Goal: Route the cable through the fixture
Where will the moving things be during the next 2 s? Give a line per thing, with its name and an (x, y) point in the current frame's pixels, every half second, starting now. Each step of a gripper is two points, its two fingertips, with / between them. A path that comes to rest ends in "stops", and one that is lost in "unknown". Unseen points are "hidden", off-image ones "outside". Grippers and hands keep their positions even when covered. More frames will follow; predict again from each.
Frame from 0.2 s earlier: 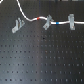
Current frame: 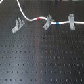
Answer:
white cable with colored bands: (38, 18) (36, 21) (34, 22) (34, 22) (34, 21)
robot gripper: outside outside (20, 23)/(22, 22) (18, 21)/(20, 20) (17, 20)/(18, 19)

